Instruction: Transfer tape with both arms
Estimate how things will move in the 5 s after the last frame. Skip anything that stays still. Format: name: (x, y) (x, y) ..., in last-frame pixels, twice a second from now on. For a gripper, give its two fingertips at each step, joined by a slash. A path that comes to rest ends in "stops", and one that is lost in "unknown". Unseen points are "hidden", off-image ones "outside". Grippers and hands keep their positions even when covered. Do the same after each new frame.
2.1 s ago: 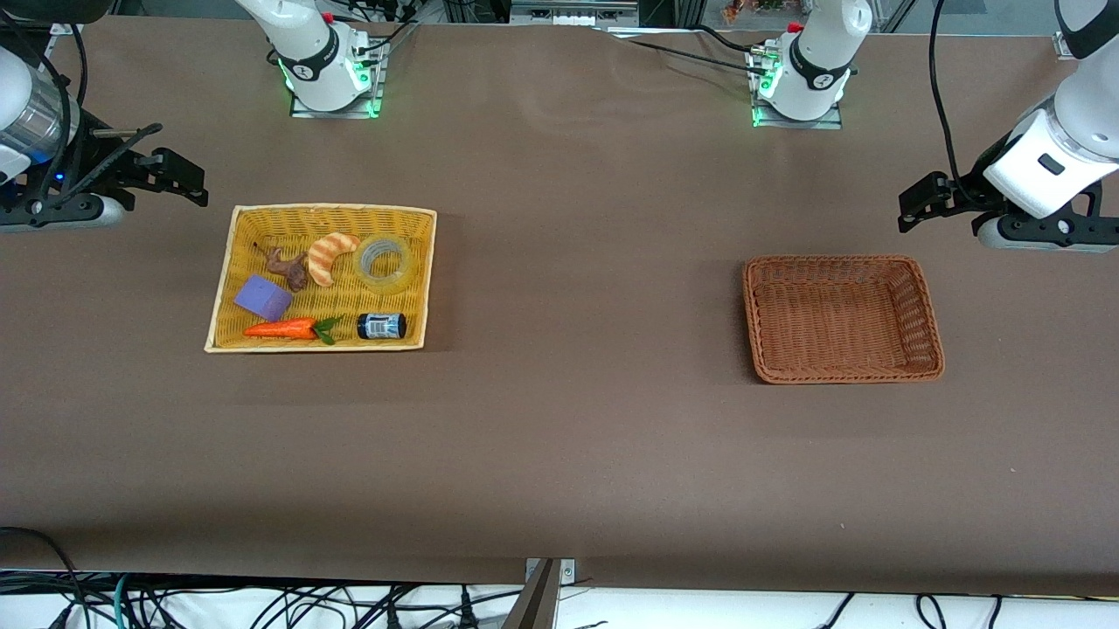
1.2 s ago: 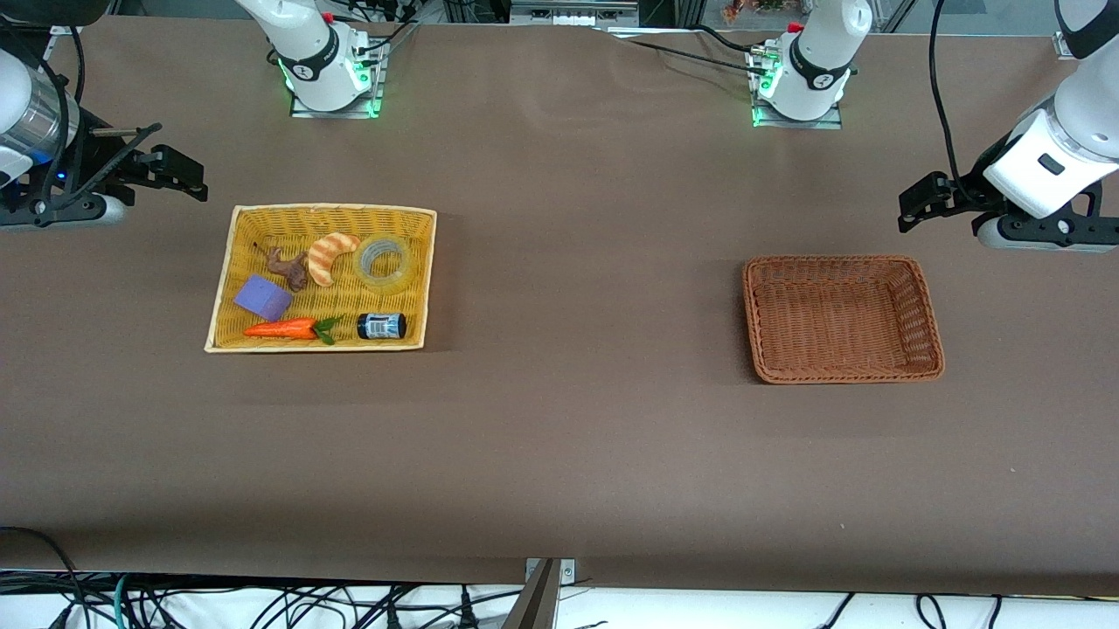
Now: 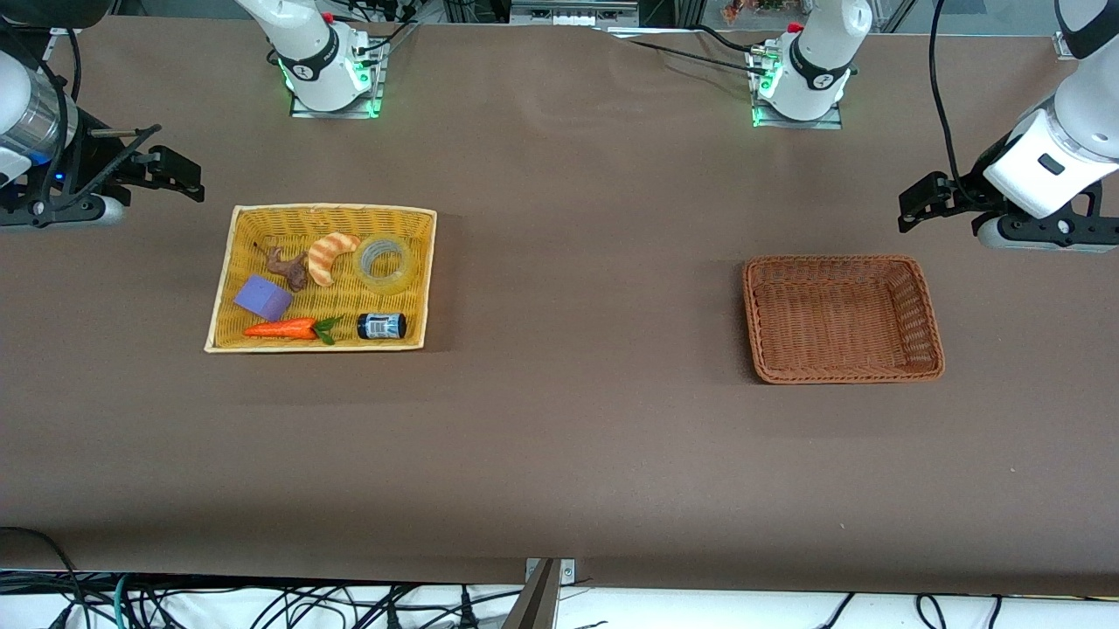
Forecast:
yellowish tape roll: (385, 262) (385, 262) (385, 262) (385, 262) (385, 262) (385, 262) (385, 262) (386, 268) (406, 273) (496, 256) (590, 242)
robot's right gripper: (133, 200)/(200, 196) (133, 201)/(200, 196) (134, 201)/(201, 196) (191, 244)/(252, 237) (310, 272)/(359, 266) (328, 262)/(373, 257) (349, 268)/(378, 264) (357, 272)/(368, 271) (353, 280)/(364, 278) (472, 254)/(483, 253) (561, 242)/(571, 243)

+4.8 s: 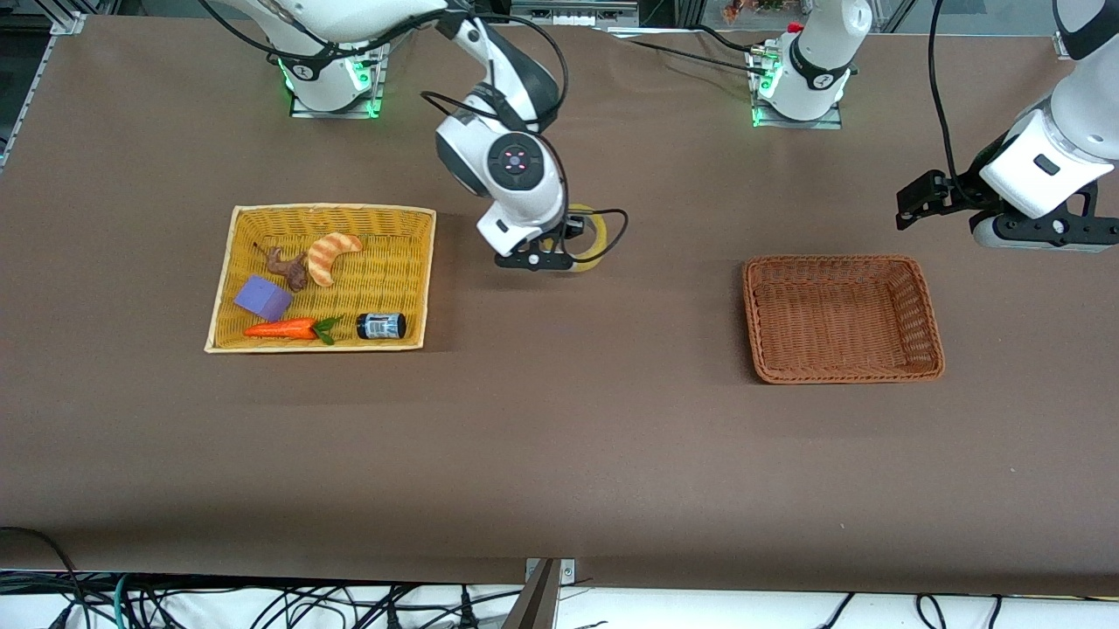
yellowish tape roll: (579, 238) (612, 250) (612, 255) (612, 255) (612, 255) (612, 255) (612, 255) (610, 249) (610, 248) (610, 248) (615, 257)
robot's left gripper: (901, 222)/(968, 226) (894, 220)/(960, 224) (884, 230)/(948, 234) (875, 225)/(939, 231) (763, 224)/(820, 242) (661, 267)/(705, 286) (611, 264)/(649, 284) (607, 256)/(644, 277) (631, 250)/(669, 274) (612, 254)/(639, 272) (628, 268)/(637, 273)
robot's right gripper: (544, 237)/(555, 237) (584, 244)/(594, 246) (581, 250)/(604, 254) (490, 247)/(544, 256) (237, 219)/(298, 211) (185, 213)/(248, 202) (174, 227)/(239, 216) stops

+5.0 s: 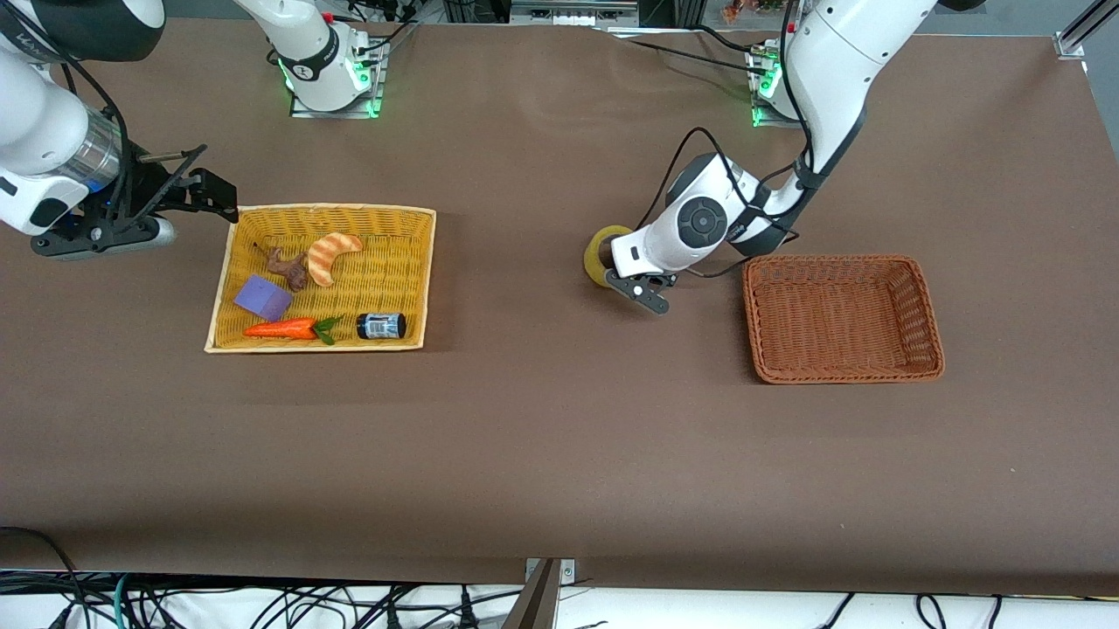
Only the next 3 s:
yellowish tape roll: (612, 257) (710, 276) (808, 296) (800, 312) stops
robot's left gripper: (628, 267)/(636, 273) (694, 268)/(705, 273) (830, 302)/(842, 306) (810, 320)/(826, 328) (842, 316)/(893, 334) (896, 249)/(965, 267) (929, 249)/(997, 258)

